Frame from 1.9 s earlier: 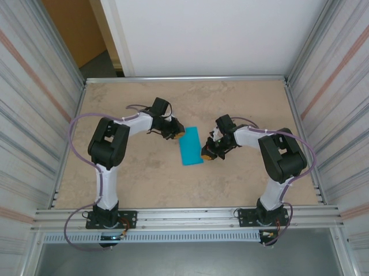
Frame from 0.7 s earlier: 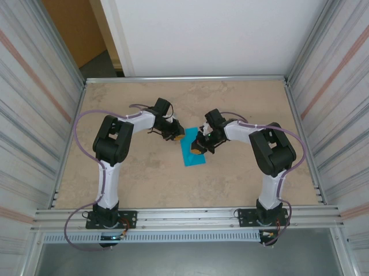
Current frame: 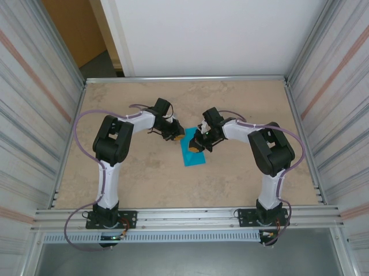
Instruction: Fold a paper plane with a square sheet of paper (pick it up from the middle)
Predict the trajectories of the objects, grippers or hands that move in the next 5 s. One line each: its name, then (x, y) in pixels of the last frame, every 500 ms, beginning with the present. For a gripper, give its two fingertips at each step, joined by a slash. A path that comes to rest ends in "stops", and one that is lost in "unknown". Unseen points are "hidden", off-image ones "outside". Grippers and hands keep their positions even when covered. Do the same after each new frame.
robot's left gripper: (183, 138)/(185, 136) (183, 138)/(185, 137) (183, 138)/(185, 137) (183, 138)/(185, 137) (183, 138)/(185, 137) (183, 138)/(185, 136) (178, 131)/(181, 129) (173, 138)/(175, 136) (185, 147)/(185, 147) stops

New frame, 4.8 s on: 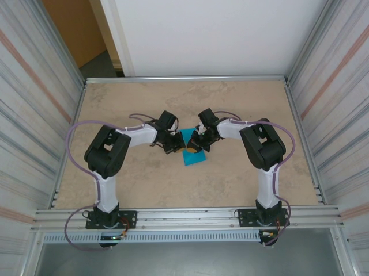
robot's left gripper: (185, 149)/(185, 149) (184, 149)/(184, 149) (184, 149)/(184, 149) (189, 147)/(189, 147) (192, 159)/(192, 159) (194, 159)/(194, 159) (192, 161)/(192, 161) (188, 166)/(188, 166) (187, 160)/(187, 160) stops

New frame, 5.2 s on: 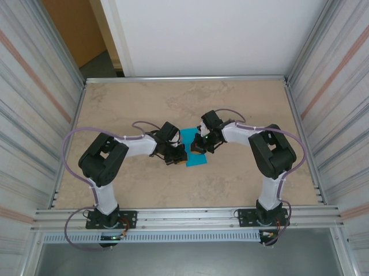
folded blue paper: (193, 147) (193, 147) (193, 146) (194, 146) (196, 143) (197, 143) stops
robot's left gripper: (187, 161)/(187, 161) (187, 161)/(187, 161) (189, 159)/(189, 159) (187, 161)/(187, 161) (189, 157)/(189, 157) (195, 149)/(195, 149) (195, 153)/(195, 152) (192, 154)/(192, 154) (194, 150)/(195, 150) (193, 142)/(195, 141) (190, 144)/(191, 144)
robot's right gripper: (191, 151)/(191, 151) (192, 154)/(192, 154) (192, 154)/(192, 154) (197, 149)/(197, 149) (208, 136)/(209, 137) (203, 142)/(204, 142) (200, 143)/(201, 143) (203, 142)/(203, 142) (208, 136)/(210, 137) (203, 141)/(208, 145) (202, 141)/(206, 145)

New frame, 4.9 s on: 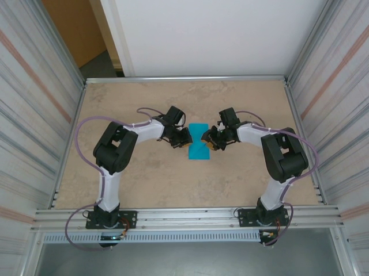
folded blue paper: (199, 141) (198, 141) (198, 141) (198, 141) (198, 128) (194, 111) (186, 110) (187, 113) (187, 115) (176, 119) (172, 122)
robot's left gripper: (190, 144)/(191, 143) (189, 145)/(190, 144) (189, 145)/(190, 144) (189, 145)/(191, 144) (175, 130)/(182, 125) (176, 127)/(184, 118) (183, 125)/(189, 120) (183, 123)/(187, 120) (182, 123)/(183, 122) (172, 121)/(172, 121) (170, 126)/(170, 126)
robot's right gripper: (202, 141)/(206, 145) (201, 144)/(204, 147) (199, 141)/(201, 143) (196, 144)/(197, 145) (198, 130)/(198, 130) (194, 113)/(194, 113) (188, 114)/(188, 114) (188, 117)/(188, 117) (193, 115)/(195, 121) (217, 115)/(223, 122) (228, 119)/(235, 126)

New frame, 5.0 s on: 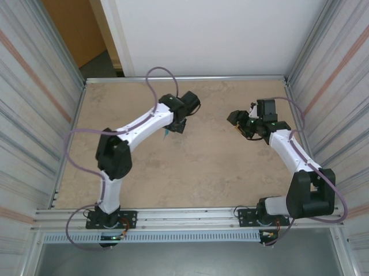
folded blue paper: (172, 122) (181, 135) (181, 135) (181, 135) (185, 138) (191, 144) stops
robot's left gripper: (170, 126)/(170, 126) (185, 142)/(193, 142) (165, 136)/(178, 129) (147, 141)/(162, 132) (152, 141)/(165, 131) (169, 148)/(180, 141) (181, 157)/(188, 152) (181, 158)/(187, 155) (186, 155)/(189, 152) (186, 148)/(188, 146) (187, 148)/(187, 148)
robot's right gripper: (228, 119)/(235, 126) (233, 125)/(240, 132) (204, 133)/(213, 138) (184, 136)/(190, 138) (186, 139)/(191, 141) (197, 144)/(202, 145) stops

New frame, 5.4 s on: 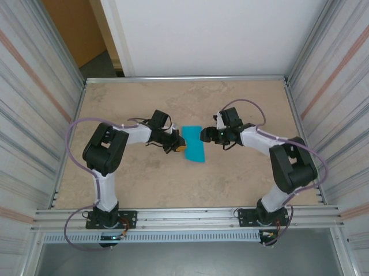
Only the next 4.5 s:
folded blue paper: (193, 143) (193, 143) (193, 142) (193, 142) (191, 142) (188, 145) (186, 150) stops
robot's left gripper: (187, 148)/(187, 148) (187, 147)/(187, 147) (187, 147)/(187, 147) (187, 147)/(187, 147) (184, 147)/(185, 145) (183, 131)/(186, 129) (188, 141)/(189, 141) stops
robot's right gripper: (201, 137)/(212, 139) (188, 156)/(198, 148) (187, 160)/(193, 151) (191, 156)/(195, 151) (193, 155)/(193, 154) (189, 158)/(189, 158) (188, 161)/(188, 161) (192, 157)/(192, 157) stops

